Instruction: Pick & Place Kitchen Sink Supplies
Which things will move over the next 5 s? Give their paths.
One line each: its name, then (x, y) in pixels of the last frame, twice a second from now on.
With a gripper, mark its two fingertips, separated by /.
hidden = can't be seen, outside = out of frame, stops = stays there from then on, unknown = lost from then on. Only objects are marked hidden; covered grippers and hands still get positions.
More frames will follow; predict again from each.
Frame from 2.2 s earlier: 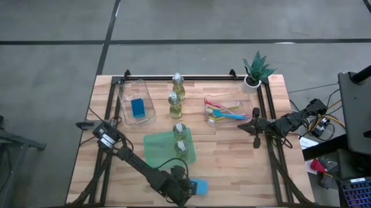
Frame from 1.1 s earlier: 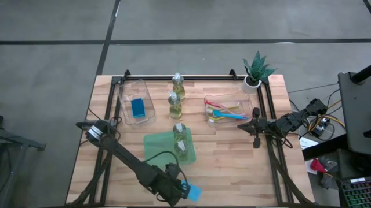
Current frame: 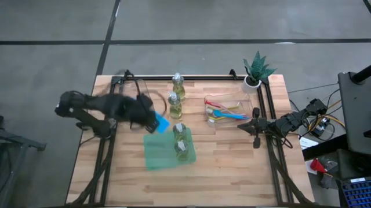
blue sponge: (159, 122) (141, 98) (133, 95) (133, 106) (135, 107) (137, 107) stops
robot's left gripper: (148, 115)/(148, 115) (133, 89)/(133, 89) (129, 88)/(129, 88) (132, 96)/(132, 96) (136, 96)/(136, 96) (135, 99)/(135, 99) (136, 96)/(136, 96) (135, 94)/(136, 97) (134, 89)/(138, 95) (136, 90)/(140, 94) (136, 90)/(138, 92)

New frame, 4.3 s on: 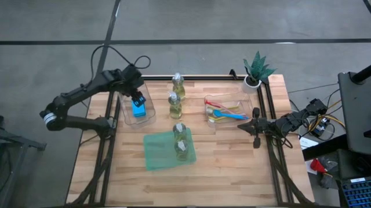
robot's left gripper: (136, 91)/(140, 95) (135, 90)/(138, 92) (143, 91)/(143, 91) (139, 96)/(139, 96) (137, 103)/(137, 103) (143, 114)/(143, 114) (142, 119)/(142, 119) (144, 124)/(144, 124) stops

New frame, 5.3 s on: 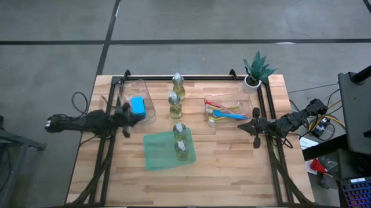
yellow soap bottle: (175, 106) (175, 106) (175, 106) (175, 106) (175, 106) (176, 106) (176, 105) (174, 105) (169, 106) (161, 116) (158, 134)
robot's left gripper: (144, 118)/(144, 118) (119, 84)/(119, 84) (149, 96)/(149, 96) (155, 98)/(162, 105) (165, 102)/(172, 111) (171, 99)/(178, 107) (173, 96)/(181, 103) (174, 96)/(180, 101) (166, 93)/(172, 99) (158, 103)/(161, 109) (157, 127)/(157, 135)

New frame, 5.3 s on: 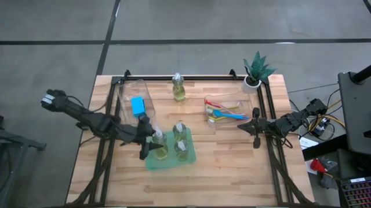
yellow soap bottle: (159, 143) (166, 150) (167, 154) stops
robot's left gripper: (161, 134)/(161, 143) (169, 145)/(169, 155) (171, 147)/(171, 158) (165, 149)/(165, 161) (154, 150)/(155, 162) (143, 124)/(149, 134) (142, 94)/(151, 102) (157, 82)/(165, 90) (168, 77)/(176, 85) (173, 76)/(181, 83) (176, 76)/(184, 83)

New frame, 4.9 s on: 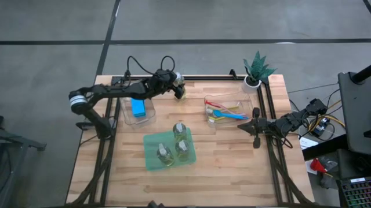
yellow soap bottle: (179, 86) (178, 86) (168, 91) (163, 108) (158, 125) (162, 131) (164, 134) stops
robot's left gripper: (176, 75)/(184, 82) (176, 75)/(182, 81) (167, 78)/(173, 85) (158, 96)/(160, 104) (160, 112)/(161, 120) (163, 120)/(165, 130) (166, 123)/(169, 133) (167, 123)/(170, 134) (168, 119)/(171, 131) (161, 113)/(162, 122) (146, 114)/(146, 115)

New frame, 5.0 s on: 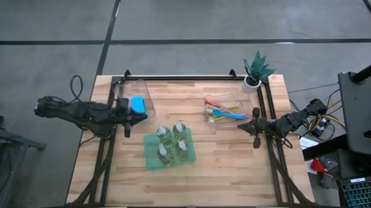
robot's left gripper: (146, 114)/(146, 115) (142, 119)/(142, 119) (136, 117)/(136, 118) (141, 124)/(141, 124) (143, 126)/(143, 127) stops

